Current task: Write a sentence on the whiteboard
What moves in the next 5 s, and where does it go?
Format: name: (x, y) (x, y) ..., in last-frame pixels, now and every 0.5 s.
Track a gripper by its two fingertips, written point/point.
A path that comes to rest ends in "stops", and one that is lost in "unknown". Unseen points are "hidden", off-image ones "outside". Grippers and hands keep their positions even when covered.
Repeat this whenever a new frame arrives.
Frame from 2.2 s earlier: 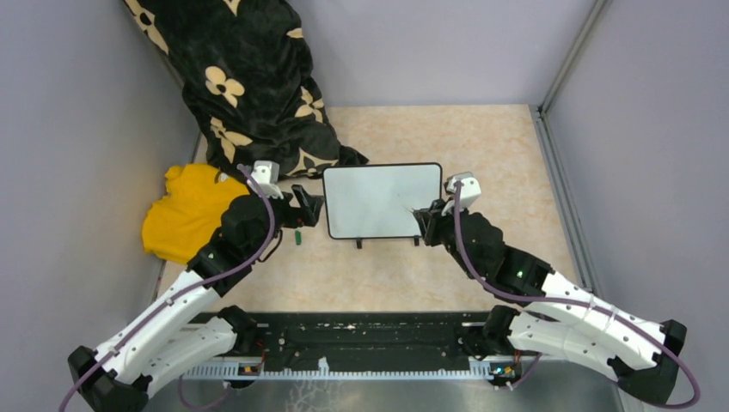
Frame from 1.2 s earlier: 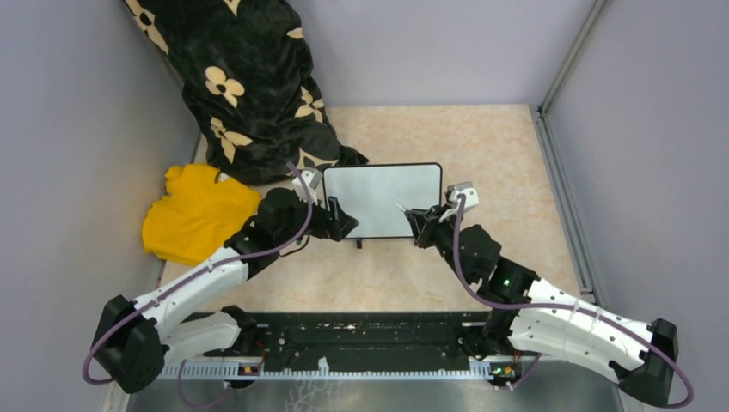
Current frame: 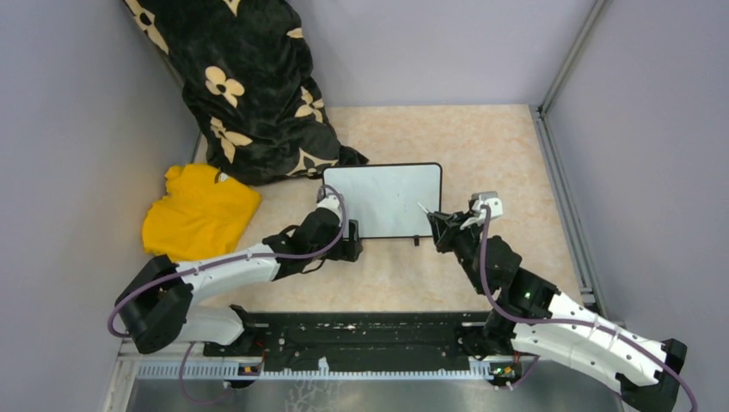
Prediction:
black-framed whiteboard: (383, 201) (383, 201) (383, 201) (383, 201) (384, 203) (389, 206) (392, 209) stops
robot's left gripper: (335, 243)/(361, 247) (325, 225)/(355, 224) (342, 242)/(363, 244) (353, 242)/(367, 243) (358, 243)/(365, 243) (364, 248)/(368, 249) (365, 252)/(369, 252) (366, 252)/(370, 252) (362, 255)/(376, 255) (334, 236)/(364, 237) (294, 194)/(325, 192)

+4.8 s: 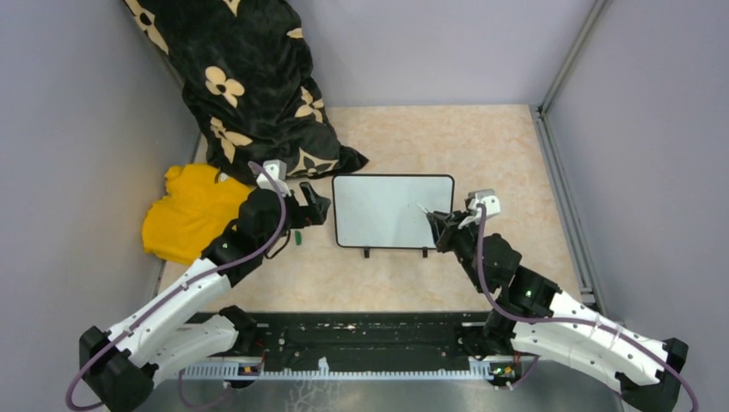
white marker pen: (429, 214) (423, 211) (419, 211) (416, 211) (414, 211) (412, 212) (410, 213) (405, 215) (393, 213) (383, 218) (380, 217)
robot's left gripper: (299, 202)/(329, 200) (282, 190)/(314, 186) (264, 177)/(299, 174) (270, 166)/(303, 167) (302, 188)/(324, 190) (314, 178)/(333, 183) (327, 196)/(335, 203) (337, 206)/(339, 213) (340, 211)/(341, 216) (344, 217)/(344, 220) (345, 221)/(345, 222)
robot's right gripper: (429, 212)/(433, 212) (423, 208)/(426, 207) (419, 208)/(422, 207) (417, 207)/(420, 207) (414, 209)/(417, 208) (412, 210)/(415, 209) (412, 210)/(415, 209) (404, 214)/(407, 212) (392, 211)/(395, 210) (382, 217)/(385, 216) (380, 217)/(382, 215)

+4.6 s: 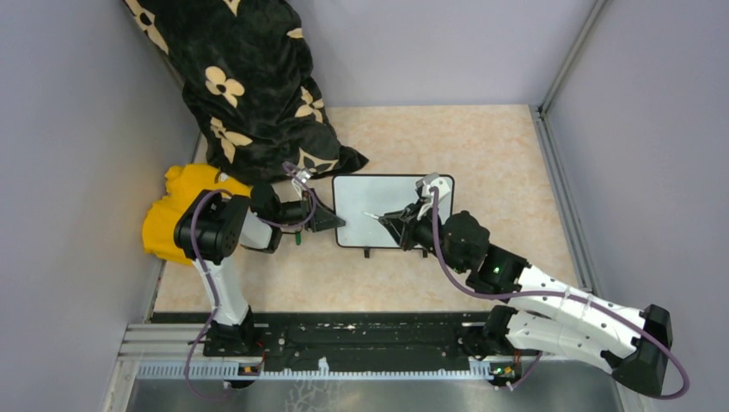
white marker pen: (382, 219) (380, 217) (378, 216) (379, 207) (385, 202) (382, 205) (374, 210) (368, 211) stops
robot's right gripper: (381, 217)/(384, 215) (380, 217)/(382, 215) (377, 217)/(380, 215) (380, 201)/(383, 200) (382, 192)/(385, 191) (379, 198)/(382, 197) (369, 204)/(372, 203) (364, 205)/(367, 204) stops

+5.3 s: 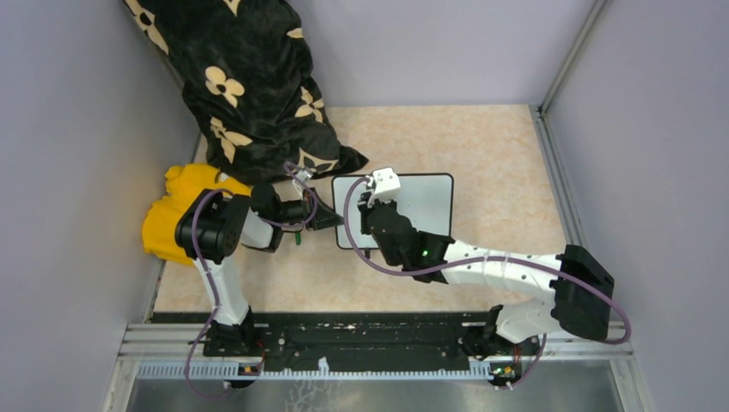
white marker pen: (364, 205) (361, 205) (359, 205) (357, 205) (360, 209) (363, 208) (366, 206) (369, 204) (364, 211) (358, 219) (375, 210)
robot's right gripper: (361, 201)/(364, 200) (360, 199)/(363, 198) (357, 199)/(360, 198) (356, 199)/(359, 199) (360, 203)/(363, 202) (362, 203)/(365, 202) (365, 198)/(368, 197) (367, 198)/(370, 197) (365, 204)/(368, 204) (356, 217)/(359, 216) (373, 204)/(376, 204)

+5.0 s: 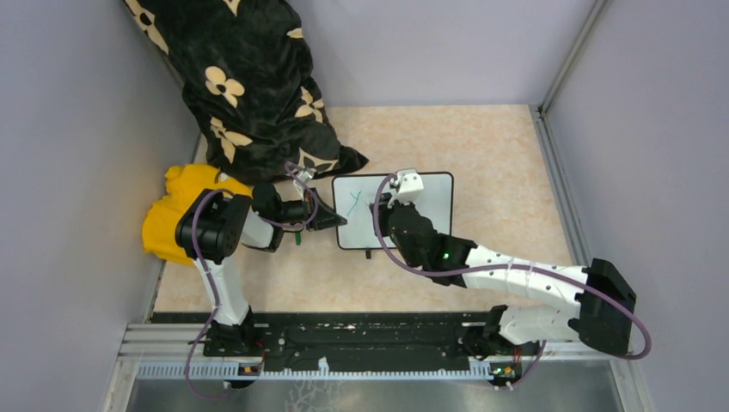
robot's right gripper: (373, 204)/(376, 203) (374, 203)/(377, 202) (371, 204)/(374, 203) (377, 211)/(380, 210) (379, 209)/(383, 209) (377, 201)/(380, 201) (372, 204)/(375, 203) (380, 197)/(383, 196) (383, 198)/(386, 197) (384, 202)/(387, 201) (388, 208)/(392, 208)

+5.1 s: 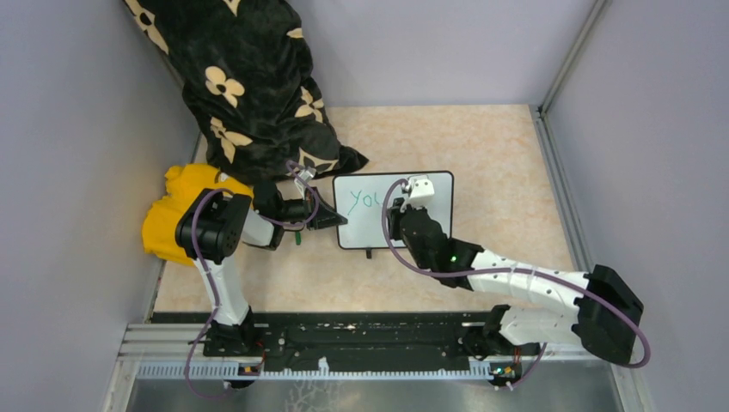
white marker pen: (390, 213) (393, 211) (394, 205) (394, 202) (410, 201) (411, 204) (411, 207) (412, 209) (418, 208) stops
robot's right gripper: (389, 209)/(392, 208) (394, 208)/(397, 208) (394, 200)/(397, 199) (393, 197)/(396, 196) (406, 195)/(409, 195) (414, 196)/(417, 196) (410, 197)/(413, 196) (412, 209)/(415, 208) (423, 205)/(426, 205) stops

